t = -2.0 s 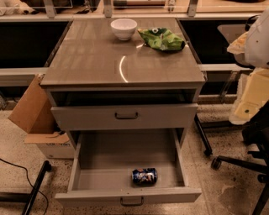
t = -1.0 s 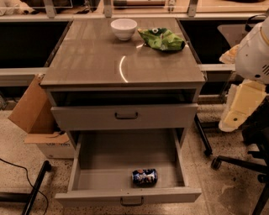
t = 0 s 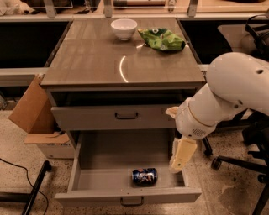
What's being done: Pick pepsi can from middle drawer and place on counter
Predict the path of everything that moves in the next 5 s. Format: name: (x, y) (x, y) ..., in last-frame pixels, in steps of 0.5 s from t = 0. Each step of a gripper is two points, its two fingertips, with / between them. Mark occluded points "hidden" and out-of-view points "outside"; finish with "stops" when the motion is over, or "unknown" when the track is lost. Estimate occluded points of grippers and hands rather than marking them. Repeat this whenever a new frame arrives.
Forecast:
robot gripper: (174, 170)/(166, 112) (171, 173)/(163, 116) (167, 180)/(158, 129) (162, 185)/(154, 137) (162, 185)/(155, 139) (157, 185)/(152, 141) (153, 184)/(150, 143) (150, 183)/(148, 144) (148, 182)/(146, 144) (145, 182)/(144, 146) (144, 184)/(142, 150)

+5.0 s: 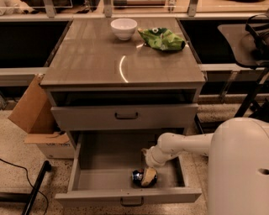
blue pepsi can: (145, 177) (145, 172) (148, 168) (153, 163) (165, 153) (174, 146) (175, 143) (179, 126) (184, 106) (183, 102) (178, 87)
robot gripper: (144, 184)/(142, 150) (144, 179)/(143, 157) (146, 176)/(145, 158) (152, 172)/(150, 154) (164, 163)/(162, 144) (173, 156)/(171, 136) (174, 153)/(171, 133) (180, 138)/(174, 115) (185, 118)/(178, 94) (185, 115)/(177, 90) (179, 100)/(172, 75)

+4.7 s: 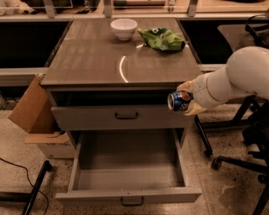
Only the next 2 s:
blue pepsi can: (183, 101) (175, 80) (168, 65) (161, 56) (157, 52)
robot gripper: (185, 114)/(177, 89) (176, 93)/(169, 68) (168, 77)/(162, 53) (161, 68)/(156, 44) (156, 63)/(153, 40)

